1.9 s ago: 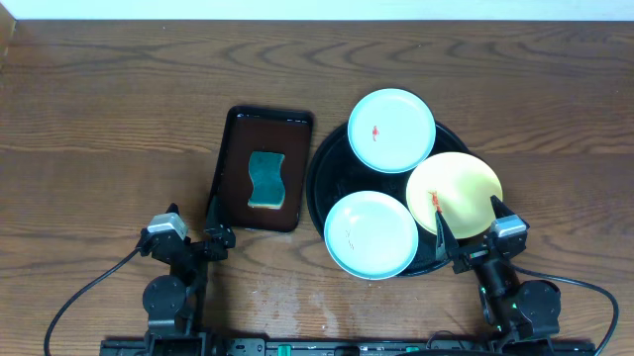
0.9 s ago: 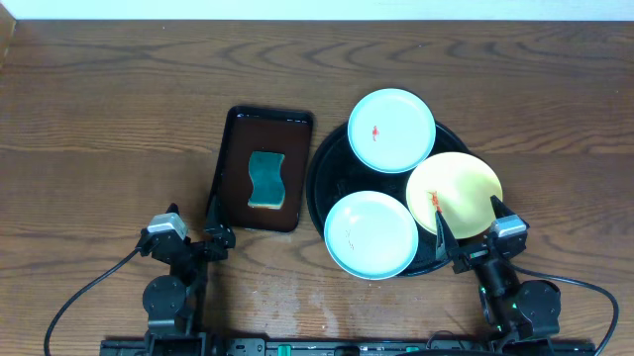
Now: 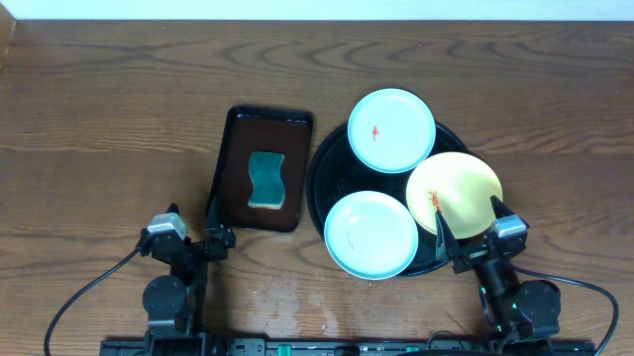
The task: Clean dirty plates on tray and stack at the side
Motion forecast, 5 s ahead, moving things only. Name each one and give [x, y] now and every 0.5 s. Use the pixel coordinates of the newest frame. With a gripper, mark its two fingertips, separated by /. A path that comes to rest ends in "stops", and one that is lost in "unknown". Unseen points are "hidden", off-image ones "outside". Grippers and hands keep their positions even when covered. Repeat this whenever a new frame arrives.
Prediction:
robot's left gripper: [180, 197]/[221, 194] [185, 196]/[227, 195] [187, 194]/[229, 195] [197, 183]/[240, 191] [207, 164]/[248, 161] [245, 174]/[276, 173] [271, 186]/[286, 184] [268, 176]/[286, 174] [272, 165]/[275, 164] [258, 168]/[284, 165] [277, 179]/[280, 178]
robot's right gripper: [439, 213]/[491, 198] [439, 212]/[490, 199] [440, 210]/[490, 197] [435, 216]/[483, 195] [431, 176]/[479, 165] [415, 182]/[457, 175] [418, 188]/[457, 182] [419, 187]/[459, 182] [418, 190]/[462, 185] [418, 193]/[462, 188] [419, 198]/[462, 193]

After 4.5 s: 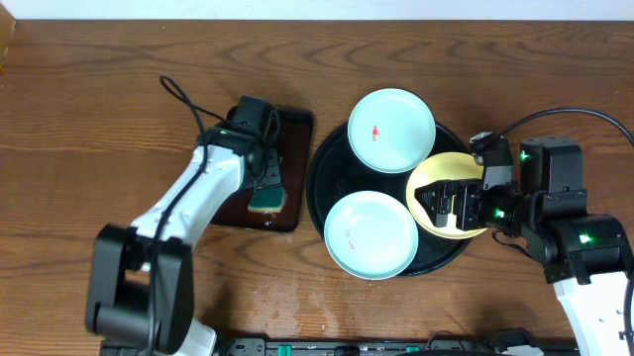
green and yellow sponge: [267, 185] [264, 183] [260, 181] [259, 181] [271, 186] [306, 186] [343, 199] [350, 210] [346, 203] [377, 213] [352, 210]
pale green plate with faint smear: [371, 234] [371, 234] [371, 234] [370, 231] [366, 218] [365, 215] stops
robot's left gripper: [258, 168]/[284, 165] [277, 179]/[280, 178] [273, 169]/[275, 169] [265, 172]/[267, 172] [284, 177]/[286, 177] [316, 180]/[319, 180] [358, 187]/[360, 187] [370, 208]/[372, 207] [343, 197]/[345, 197] [393, 208]/[395, 208] [366, 213]/[368, 213]
robot's right gripper: [418, 193]/[462, 188] [419, 198]/[462, 193] [423, 233]/[445, 232] [406, 245]/[419, 245] [414, 211]/[414, 211] [405, 217]/[411, 217] [407, 213]/[407, 213] stops

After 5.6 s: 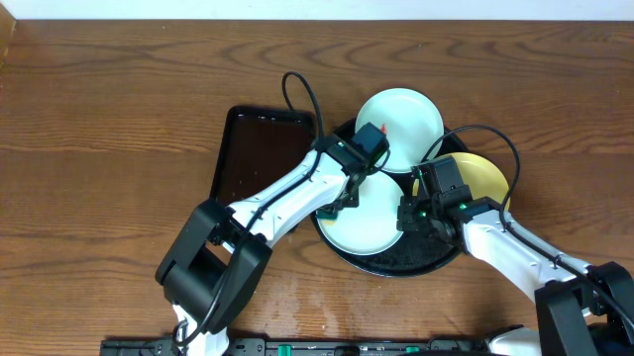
green and yellow sponge: [339, 199] [365, 195] [372, 211] [327, 194] [288, 171] [265, 194] stops
pale green plate with faint smear: [362, 212] [363, 213] [366, 218] [363, 214] [363, 214] [365, 209] [377, 185] [381, 179] [373, 175] stops
robot's left gripper: [338, 193]/[340, 193] [380, 194]/[382, 194] [388, 211]/[390, 211] [335, 191]/[337, 191] [288, 154]/[291, 153] [259, 166]/[284, 162] [228, 165]/[272, 157] stops
robot's right gripper: [405, 214]/[405, 214] [406, 214]/[406, 214] [409, 212]/[409, 212] [406, 213]/[406, 213] [405, 214]/[405, 214] [405, 212]/[405, 212] [421, 172]/[421, 172] [425, 161]/[425, 161] [407, 166]/[407, 166] stops

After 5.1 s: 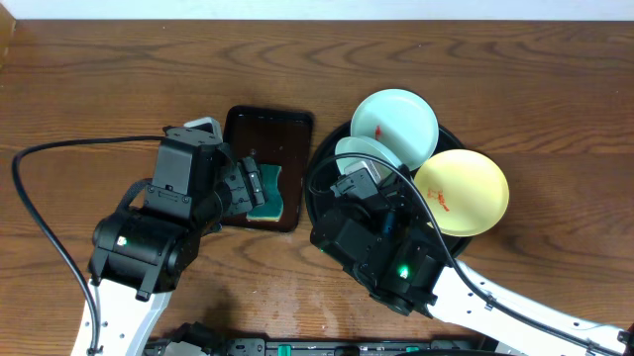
pale green plate with faint smear: [371, 172] [367, 171] [367, 171] [384, 179] [506, 141] [568, 168] [557, 177] stops
yellow plate: [461, 193] [461, 193] [461, 193] [461, 193] [461, 193] [461, 193] [461, 193] [461, 190] [455, 185] [430, 194] [393, 213]
robot's right gripper: [404, 167]/[404, 167] [403, 162]/[403, 162] [396, 162]/[396, 162] [424, 167]/[424, 167] [567, 159]/[567, 159] [597, 203]/[597, 203] [573, 161]/[587, 181] [494, 175]/[520, 182] [506, 198]/[506, 198] [462, 191]/[462, 191] [422, 212]/[435, 213]

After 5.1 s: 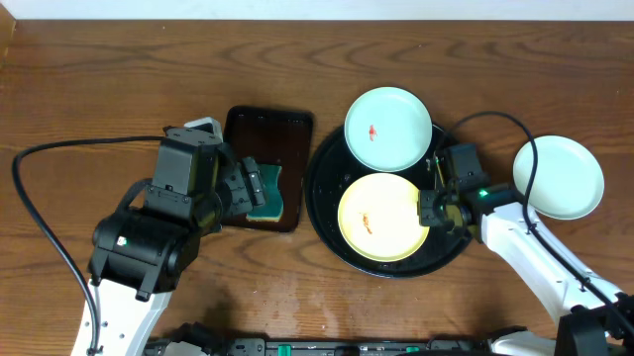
robot's left gripper: [225, 166]/[271, 158] [225, 167]/[271, 160] [239, 176]/[279, 169] [263, 196]/[288, 191] [270, 196]/[287, 193] [260, 174]/[286, 170] [259, 174]/[283, 172] [262, 180]/[284, 178] [270, 188]/[272, 188] [260, 190]/[283, 187] [268, 190]/[270, 190]
robot's right gripper: [422, 208]/[438, 208] [422, 211]/[432, 209] [425, 210]/[425, 210] stops

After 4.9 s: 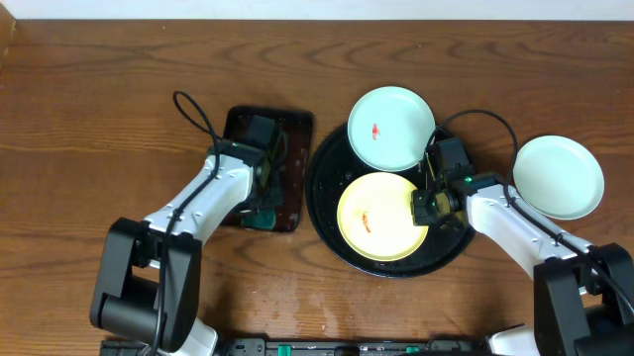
green and yellow sponge: [261, 203] [258, 176] [311, 192] [381, 212] [359, 211] [368, 216] [378, 221] [373, 218] [347, 203] [313, 184] [274, 163]
robot's left gripper: [269, 193]/[271, 193] [266, 161]/[268, 161] [322, 166]/[324, 166] [397, 209]/[399, 209] [359, 208]/[361, 208] [374, 199]/[376, 199] [411, 221]/[413, 221] [360, 210]/[362, 210] [343, 196]/[345, 196] [327, 166]/[330, 166] [269, 158]/[272, 158]

